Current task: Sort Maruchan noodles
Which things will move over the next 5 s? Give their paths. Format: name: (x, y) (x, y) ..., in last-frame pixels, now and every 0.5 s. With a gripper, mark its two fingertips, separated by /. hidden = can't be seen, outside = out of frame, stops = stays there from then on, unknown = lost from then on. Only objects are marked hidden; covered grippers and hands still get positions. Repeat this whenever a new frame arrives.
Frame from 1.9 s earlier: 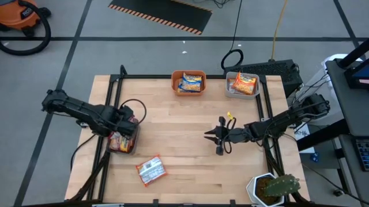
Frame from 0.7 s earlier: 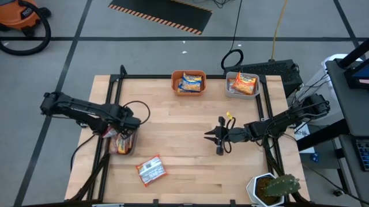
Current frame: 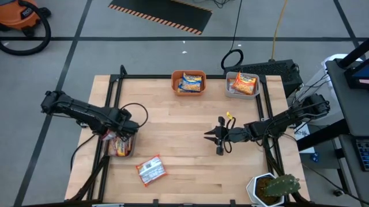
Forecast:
orange noodle packet: (152, 170) (152, 170) (152, 170) (152, 170) (152, 170) (152, 170) (152, 170) (152, 170) (155, 171) (157, 168) (167, 149)
brown plastic container: (121, 139) (122, 139) (122, 139) (122, 139) (122, 139) (123, 138) (127, 132) stops
red noodle packet: (116, 131) (119, 130) (121, 129) (121, 129) (121, 129) (121, 129) (126, 122) stops
robot's left gripper: (113, 123)/(118, 129) (118, 126)/(125, 132) (124, 137)/(131, 143) (129, 148)/(135, 154) (127, 175)/(129, 184) (123, 158)/(126, 167) (127, 158)/(130, 167) (136, 161)/(136, 171) (142, 165)/(142, 172) (146, 164)/(146, 164) (158, 148)/(158, 149)
robot's right gripper: (204, 136)/(204, 133) (204, 136)/(204, 134) (204, 137)/(204, 134) (203, 137)/(203, 134) (203, 137)/(203, 134) (203, 137)/(203, 134) (203, 138)/(203, 135) (203, 144)/(203, 141) (204, 144)/(204, 141) (204, 144)/(204, 141) (201, 139)/(201, 136)

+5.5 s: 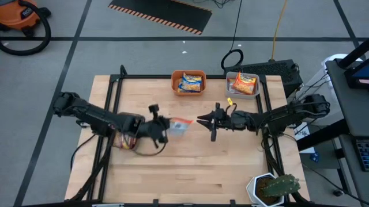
orange noodle packet: (178, 126) (182, 125) (180, 132) (180, 132) (180, 131) (182, 128) (196, 111) (210, 95) (223, 80) (234, 78) (239, 80)
robot's left gripper: (171, 119)/(171, 119) (176, 116)/(176, 116) (178, 123)/(178, 123) (178, 123)/(178, 123) (177, 122)/(177, 122) (174, 118)/(177, 124) (164, 120)/(168, 127) (166, 136)/(168, 143) stops
robot's right gripper: (197, 120)/(198, 117) (195, 117)/(196, 112) (186, 128)/(187, 120) (182, 137)/(182, 129) (180, 134)/(180, 130) (183, 131)/(183, 127) (194, 120)/(194, 116) (213, 98)/(214, 93) (225, 83)/(226, 79) (238, 81)/(240, 77) (243, 83)/(244, 79)

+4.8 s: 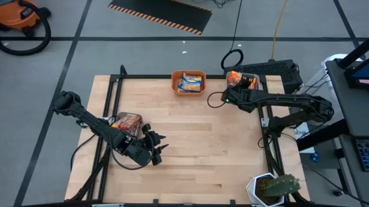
orange noodle packet: (238, 79) (239, 80) (241, 80) (244, 81) (245, 81) (246, 82) (245, 82) (244, 83) (244, 85) stops
robot's left gripper: (166, 137)/(168, 144) (166, 137)/(168, 144) (166, 137)/(168, 144) (167, 137)/(169, 144) (168, 138)/(170, 145) (171, 141)/(172, 149) (171, 142)/(173, 150) (171, 141)/(173, 149) (171, 141)/(173, 149) (171, 141)/(173, 149) (174, 144)/(175, 152)
robot's right gripper: (242, 82)/(243, 79) (244, 81)/(244, 78) (245, 82)/(246, 77) (242, 89)/(245, 81) (244, 89)/(248, 80) (245, 86)/(251, 77) (246, 89)/(249, 81) (244, 98)/(247, 91) (235, 103)/(237, 98) (224, 110)/(225, 107) (218, 122)/(218, 121)

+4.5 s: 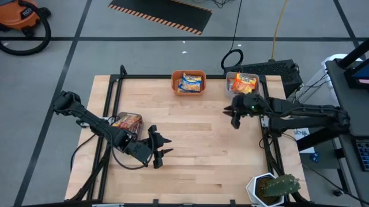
robot's left gripper: (171, 141)/(173, 149) (174, 144)/(175, 153) (176, 153)/(176, 157) (174, 156)/(174, 159) (169, 154)/(169, 156) (158, 149)/(158, 151) (150, 144)/(149, 146) (150, 140)/(149, 142) (153, 131)/(153, 133) stops
robot's right gripper: (224, 111)/(225, 109) (218, 123)/(218, 122) (219, 134)/(219, 134) (220, 135)/(220, 135) (220, 135)/(220, 135) (222, 136)/(222, 136) (223, 137)/(223, 137) (223, 136)/(223, 136) (223, 136)/(223, 136) (223, 132)/(223, 132) (224, 132)/(224, 132)

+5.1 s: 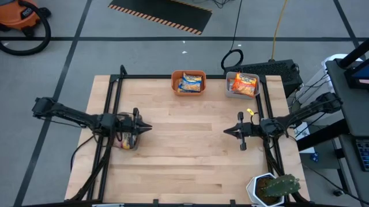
robot's left gripper: (152, 127)/(152, 129) (148, 125)/(148, 127) (148, 126)/(148, 128) (148, 125)/(148, 127) (148, 124)/(148, 126) (148, 123)/(148, 125) (147, 123)/(147, 125) (144, 119)/(144, 121) stops
robot's right gripper: (224, 132)/(224, 132) (225, 131)/(225, 131) (230, 134)/(230, 134) (233, 129)/(233, 129) (231, 125)/(231, 125) (231, 121)/(231, 121) stops

